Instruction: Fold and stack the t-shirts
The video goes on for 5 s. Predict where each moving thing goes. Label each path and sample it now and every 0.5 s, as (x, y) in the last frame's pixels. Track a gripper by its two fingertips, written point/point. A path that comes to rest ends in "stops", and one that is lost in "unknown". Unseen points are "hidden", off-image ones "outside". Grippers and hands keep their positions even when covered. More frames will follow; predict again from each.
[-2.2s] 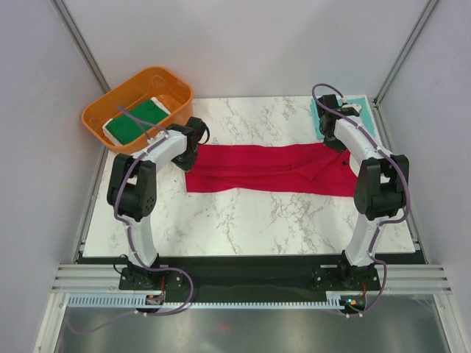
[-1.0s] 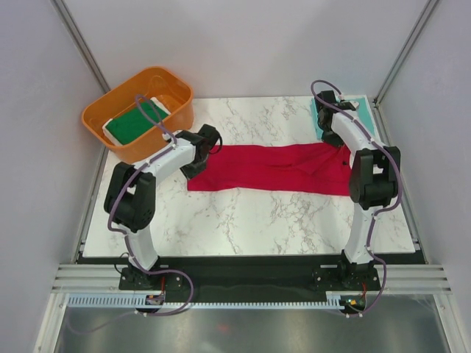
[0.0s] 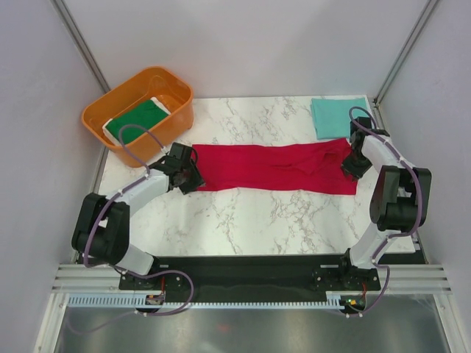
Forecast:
red t-shirt: (274, 168) (274, 168) (273, 171) (272, 172) (272, 172) (273, 172) (273, 176) stops
robot's left gripper: (196, 188)/(204, 184) (197, 190)/(199, 189) (193, 191)/(193, 191) (188, 195)/(193, 193) (189, 198)/(193, 197) (190, 195)/(190, 195) (188, 198)/(188, 198) (185, 195)/(190, 193) (201, 182)/(207, 179) (204, 185)/(210, 182) (205, 184)/(211, 181)
robot's right gripper: (348, 177)/(353, 181) (349, 191)/(349, 191) (358, 192)/(358, 192) (353, 193)/(356, 196) (343, 184)/(346, 187) (348, 184)/(348, 184) (351, 194)/(351, 194) (350, 188)/(356, 192) (323, 169)/(334, 178) (317, 168)/(329, 177) (316, 166)/(326, 175)

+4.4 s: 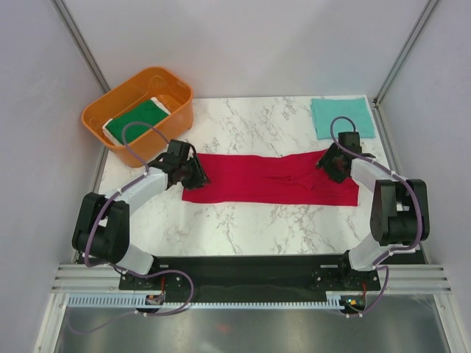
robot's right gripper: (317, 168)/(329, 177) (316, 167)/(327, 176) (303, 146)/(313, 155) (305, 155)/(316, 163) (306, 173)/(319, 183) (302, 172)/(314, 182) (293, 151)/(304, 160) (298, 159)/(311, 166) (303, 166)/(314, 175) (309, 177)/(309, 177) (303, 169)/(303, 169)

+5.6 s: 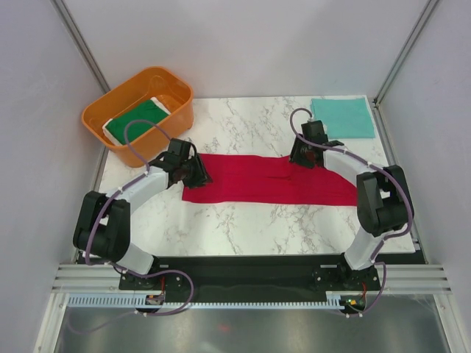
red t-shirt: (273, 179) (273, 180) (273, 183) (274, 183) (270, 183) (255, 187) (236, 193) (231, 187) (229, 171) (230, 170) (234, 174)
robot's left gripper: (205, 184)/(212, 181) (213, 194)/(220, 191) (201, 204)/(207, 201) (214, 172)/(220, 169) (203, 180)/(209, 178) (182, 189)/(188, 185) (159, 198)/(166, 192) (159, 177)/(167, 170) (188, 181)/(197, 177) (206, 207)/(215, 204) (218, 224)/(227, 221)
robot's right gripper: (290, 160)/(299, 163) (325, 173)/(334, 178) (336, 192)/(344, 197) (337, 177)/(347, 183) (335, 175)/(345, 182) (330, 173)/(339, 181) (300, 175)/(310, 182) (290, 157)/(299, 161) (269, 117)/(279, 120) (270, 101)/(281, 104) (292, 114)/(299, 117)

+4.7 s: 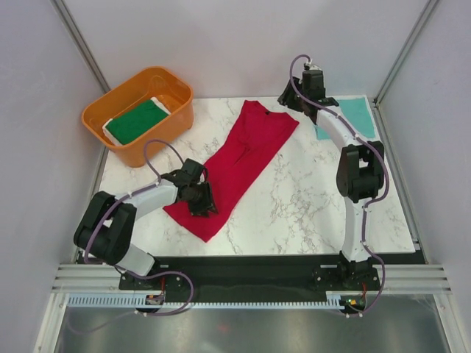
red t-shirt: (231, 170) (236, 178) (242, 179) (247, 173) (247, 174) (248, 176) (248, 177) (248, 177) (251, 177) (255, 179) (259, 179)
robot's left gripper: (209, 216)/(217, 213) (222, 230)/(231, 227) (229, 234)/(238, 231) (234, 203)/(243, 199) (205, 215)/(215, 211) (213, 231)/(213, 231) (214, 233)/(223, 231) (212, 230)/(221, 228) (211, 226)/(221, 224) (210, 184)/(218, 181) (222, 139)/(228, 137)
robot's right gripper: (280, 100)/(288, 103) (289, 123)/(295, 126) (287, 121)/(287, 121) (283, 109)/(288, 112) (284, 147)/(295, 152) (271, 217)/(282, 220) (267, 231)/(276, 233) (268, 238)/(277, 241) (276, 244)/(276, 244) (288, 243)/(288, 243) (286, 223)/(291, 224)

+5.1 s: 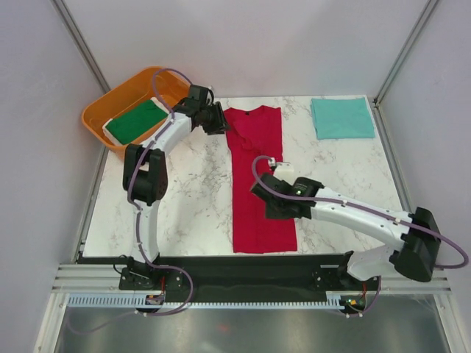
red t-shirt: (260, 179) (260, 179) (260, 179) (259, 180) (258, 180) (258, 180) (257, 180) (257, 180) (255, 180) (252, 181) (249, 181)
robot's right gripper: (269, 214)/(275, 214) (229, 235)/(235, 234) (233, 243)/(236, 242) (236, 250)/(236, 250) (237, 251)/(240, 250) (237, 237)/(240, 237) (235, 243)/(238, 242) (235, 243)/(238, 242) (232, 242)/(232, 242) (229, 246)/(229, 246) (220, 242)/(220, 242)

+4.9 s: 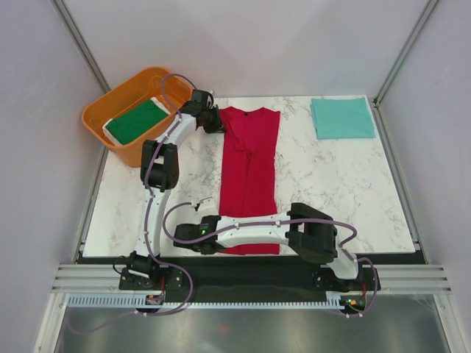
red t-shirt: (249, 181) (248, 180) (246, 181) (245, 182) (245, 182) (245, 182) (247, 178) (252, 171) (254, 168) stops
robot's left gripper: (225, 131)/(225, 131) (225, 131)/(225, 131) (225, 131)/(225, 131) (218, 135)/(225, 133) (218, 141)/(226, 139) (220, 190)/(228, 189) (220, 191)/(228, 189) (218, 202)/(226, 201) (219, 220)/(227, 220) (221, 226)/(226, 226) (224, 226)/(224, 226)
robot's right gripper: (220, 242)/(220, 242) (218, 242)/(218, 242) (212, 241)/(213, 241) (237, 235)/(241, 234) (284, 214)/(288, 214) (281, 146)/(285, 147) (279, 129)/(279, 129) (289, 129)/(294, 131) (283, 197)/(289, 197) (276, 230)/(282, 230) (276, 232)/(282, 232)

